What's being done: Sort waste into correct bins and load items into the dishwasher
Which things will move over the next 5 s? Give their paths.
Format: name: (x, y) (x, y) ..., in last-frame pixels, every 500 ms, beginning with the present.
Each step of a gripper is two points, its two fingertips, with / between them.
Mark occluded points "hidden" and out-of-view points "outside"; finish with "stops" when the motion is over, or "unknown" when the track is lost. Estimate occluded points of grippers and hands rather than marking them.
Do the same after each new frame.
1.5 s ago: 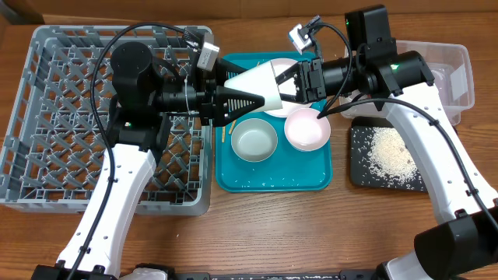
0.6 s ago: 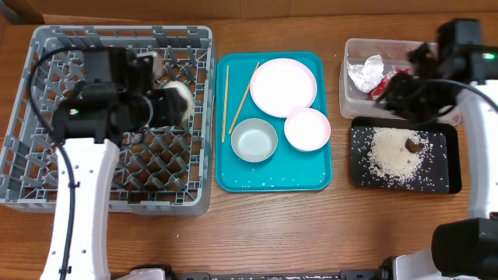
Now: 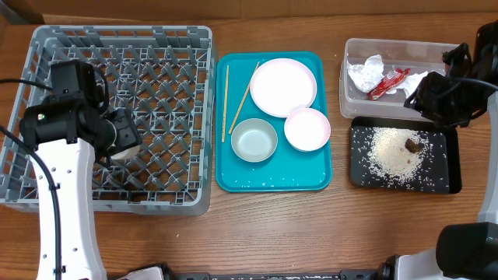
white cup: (124, 142) (123, 152) (121, 161) (120, 164) (118, 163) (119, 164) hidden (119, 164) stops
robot's left gripper: (109, 148)/(134, 137) (104, 165)/(127, 152) (108, 165)/(129, 153) (106, 165)/(127, 153) (101, 163)/(123, 151) (98, 159)/(128, 142) (165, 91)/(204, 92) (271, 117)/(299, 133) (272, 147)/(286, 155) (273, 155)/(273, 155) (278, 101)/(278, 101)
robot's right gripper: (405, 105)/(421, 113) (405, 106)/(421, 114) (405, 106)/(421, 114) (405, 106)/(421, 114) (405, 107)/(421, 115) (401, 108)/(427, 121) (414, 109)/(452, 133) (445, 112)/(478, 145) stops

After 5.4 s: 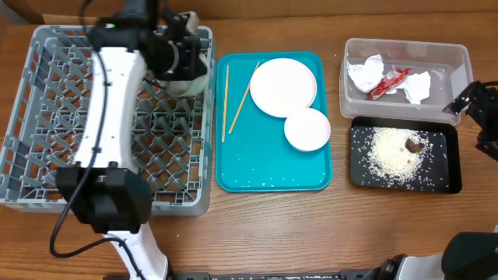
grey bowl: (188, 75) (165, 87) (146, 88) (139, 84) (132, 92) (121, 103) (118, 118) (116, 124) stops
robot's left gripper: (210, 71)/(210, 71) (169, 77)/(169, 77) (152, 83)/(152, 83) (140, 77)/(140, 77) (138, 89)/(138, 89) (125, 108)/(127, 103) (115, 131)/(123, 119) (99, 133)/(116, 114) (129, 112)/(165, 103) (245, 73)/(284, 93) (304, 102)/(328, 129)

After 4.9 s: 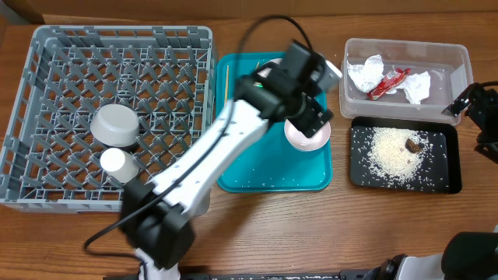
small pink bowl: (307, 129) (307, 129) (306, 129) (295, 131) hidden hidden (162, 72) (157, 78) (152, 86) (147, 94) (143, 97)
robot's left gripper: (297, 92)/(324, 119) (302, 133)/(319, 154) (300, 145)/(308, 155) (299, 149)/(300, 149) (289, 103)/(289, 103) (223, 78)/(223, 78) (173, 65)/(173, 65) (168, 73)/(168, 73) (156, 86)/(156, 86) (141, 101)/(143, 94) (126, 109)/(134, 101)

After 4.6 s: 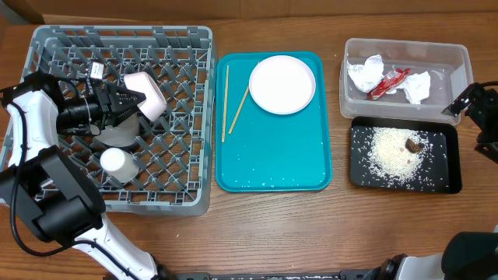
pink plate: (282, 85) (282, 85) (282, 85) (282, 85) (282, 85) (280, 86) (272, 93) (265, 100) (267, 80) (244, 66) (215, 56)
wooden chopstick: (244, 98) (244, 98) (244, 98) (244, 98) (244, 98) hidden hidden (226, 102) stops
robot's left gripper: (141, 104)/(144, 96) (124, 112)/(132, 104) (105, 95)/(119, 88) (185, 68)/(216, 75) (282, 71)/(306, 95) (285, 101)/(302, 122) (282, 115)/(293, 128) (285, 124)/(285, 124) (295, 95)/(295, 95) (263, 61)/(263, 61) (222, 43)/(222, 43)

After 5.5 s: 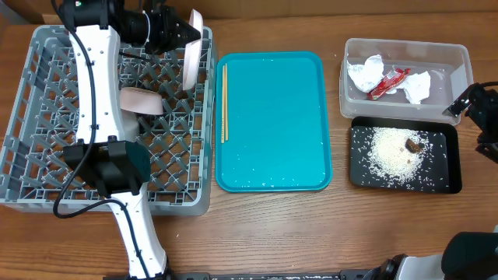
pink plate: (192, 50) (201, 49) (200, 64) (193, 73) (183, 75) (178, 76) (175, 77) stops
robot's left gripper: (200, 35)/(200, 35) (204, 33)/(205, 33) (205, 50)/(205, 50) (185, 67)/(203, 55) (160, 84)/(184, 72) (147, 65)/(189, 55) (113, 123)/(165, 114) (96, 178)/(148, 162) (144, 130)/(190, 121) (229, 116)/(274, 133) (245, 109)/(287, 118)

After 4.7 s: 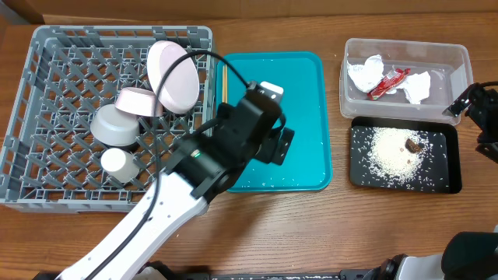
wooden chopstick: (226, 102) hidden hidden (226, 102) (230, 102) (234, 101) (236, 96) (236, 78) (211, 79) hidden hidden
robot's left gripper: (241, 114)/(283, 131) (233, 107)/(271, 108) (228, 106)/(260, 101) (225, 113)/(256, 105) (225, 115)/(254, 106) (237, 118)/(245, 115) (241, 118)/(241, 118) (239, 96)/(239, 96) (204, 99)/(204, 99) (187, 110)/(197, 109) (204, 104)/(225, 103)

